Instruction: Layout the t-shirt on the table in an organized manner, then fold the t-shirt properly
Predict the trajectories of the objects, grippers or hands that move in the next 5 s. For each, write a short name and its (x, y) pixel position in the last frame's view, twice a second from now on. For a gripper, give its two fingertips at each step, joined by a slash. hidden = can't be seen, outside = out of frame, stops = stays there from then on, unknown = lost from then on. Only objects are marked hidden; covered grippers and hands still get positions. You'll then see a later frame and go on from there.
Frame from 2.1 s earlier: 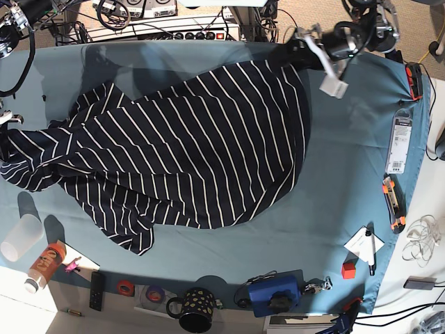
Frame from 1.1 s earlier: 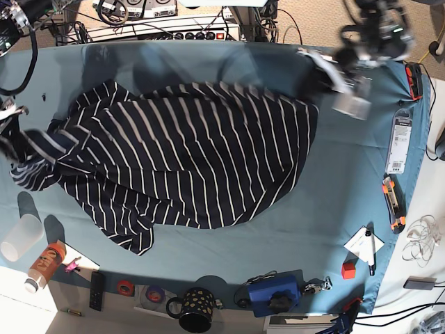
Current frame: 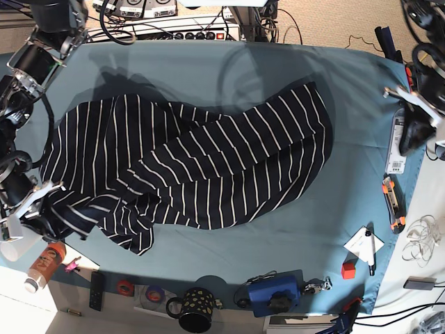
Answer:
navy striped t-shirt: (185, 166) (185, 166) (185, 166) (185, 166) (184, 167) (194, 166) (215, 163) (203, 172) (200, 222) (210, 250) (220, 265)
robot's left gripper: (406, 156)/(405, 155) (321, 113)/(306, 104) (291, 104)/(279, 87) (311, 110)/(299, 96) (317, 121)/(316, 119) (378, 174)/(376, 173) (414, 153)/(411, 153) (380, 185)/(378, 185) (360, 279)/(358, 279) outside (396, 317)/(395, 316)
robot's right gripper: (60, 230)/(60, 230) (61, 219)/(60, 219) (59, 210)/(58, 210) (59, 209)/(58, 210) (57, 208)/(56, 208) (65, 210)/(64, 210) (112, 196)/(112, 197) (90, 247)/(89, 248) (100, 332)/(99, 331) outside outside

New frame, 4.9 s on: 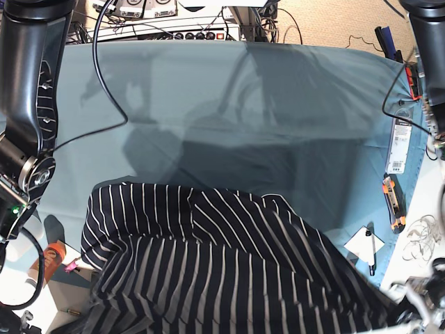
navy striped t-shirt: (218, 270) (223, 251) (235, 226) (239, 198) (244, 201) (249, 211) (254, 221) (257, 220) (256, 217) (257, 212) (257, 212)
robot's left gripper: (398, 323)/(396, 323) (398, 283)/(396, 282) (444, 228)/(443, 228) (415, 198)/(413, 198) (408, 185)/(406, 184) outside outside (414, 276)/(412, 276) (368, 310)/(348, 306) (362, 306)/(345, 304) (409, 286)/(395, 284)
robot's right gripper: outside outside (71, 264)/(71, 264) (93, 209)/(93, 209) (102, 219)/(101, 219) (41, 292)/(40, 292) outside (78, 312)/(78, 311) (66, 293)/(55, 288) (77, 297)/(64, 294) (73, 265)/(58, 266)

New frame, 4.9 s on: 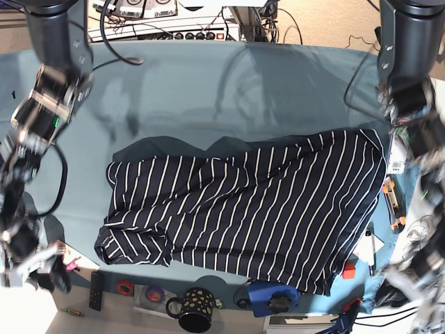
robot's left gripper: (397, 305)/(384, 305) outside/(439, 213) outside outside outside outside stops
robot's right gripper: (73, 279)/(58, 280) (48, 188)/(35, 186) (98, 155)/(85, 154) (144, 173)/(131, 175) (139, 211)/(138, 211) (89, 236)/(88, 236) (148, 251)/(137, 252) (94, 258)/(84, 258) (117, 186)/(107, 186) (154, 186)/(143, 184) (152, 216)/(151, 216)

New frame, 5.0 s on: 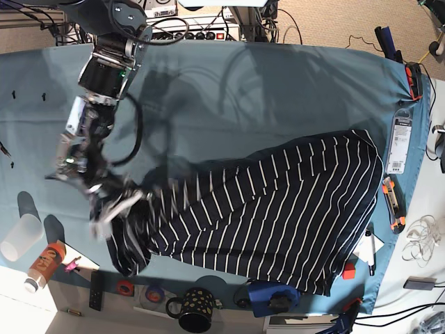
navy striped t-shirt: (262, 216) (260, 218) (236, 207) (240, 207) stops
robot's left gripper: outside outside outside outside outside outside outside/(443, 172) (434, 166)/(421, 165) (355, 147)/(340, 147) (345, 129)/(332, 132) (339, 135)/(336, 136)
robot's right gripper: (152, 216)/(151, 216) (128, 232)/(127, 232) (87, 222)/(86, 222) (174, 228)/(166, 230) (112, 260)/(100, 261) (94, 158)/(85, 156) (119, 160)/(113, 158) (131, 159)/(130, 159) (127, 158)/(126, 158) stops

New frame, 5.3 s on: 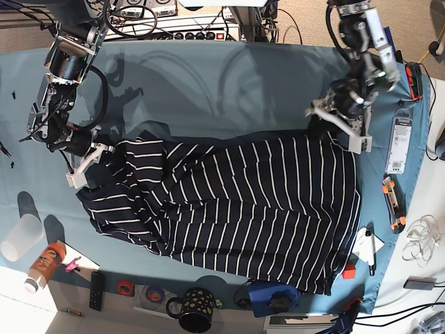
navy striped t-shirt: (242, 207) (242, 211) (241, 214) (241, 215) (241, 212) (241, 208) (239, 213) (231, 219) (227, 222) stops
robot's left gripper: (329, 139)/(316, 142) (350, 153)/(349, 153) (383, 185)/(382, 185) (401, 199)/(387, 199) (398, 182)/(377, 181) (360, 145)/(341, 133) (347, 150)/(343, 147) (349, 209)/(348, 209) (356, 247)/(336, 241) (361, 254)/(341, 249) (360, 228)/(343, 223)
robot's right gripper: (127, 155)/(127, 155) (106, 195)/(105, 195) (57, 229)/(56, 229) (71, 195)/(70, 195) (72, 192)/(71, 192) stops

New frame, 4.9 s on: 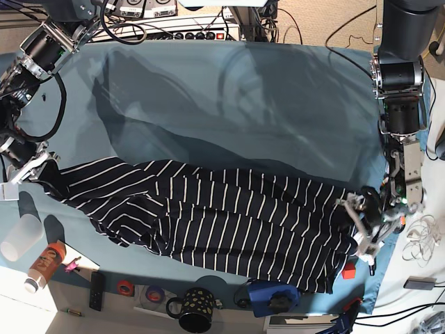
navy striped t-shirt: (227, 223) (227, 223) (227, 223) (226, 223) (226, 223) (225, 209) (225, 190) (224, 172) stops
robot's left gripper: (358, 233)/(340, 227) (358, 232)/(340, 228) (347, 224)/(346, 223) (341, 224)/(341, 224) (363, 208)/(362, 208) (389, 154)/(389, 154) (388, 97)/(382, 96) (394, 137)/(379, 135) (375, 131)/(360, 128) (365, 118)/(351, 116) (359, 112)/(358, 112)
robot's right gripper: (70, 189)/(70, 189) (71, 188)/(70, 188) (71, 188)/(70, 188) (71, 188)/(70, 188) (69, 190)/(68, 190) (57, 158)/(56, 158) (55, 125)/(55, 125) stops

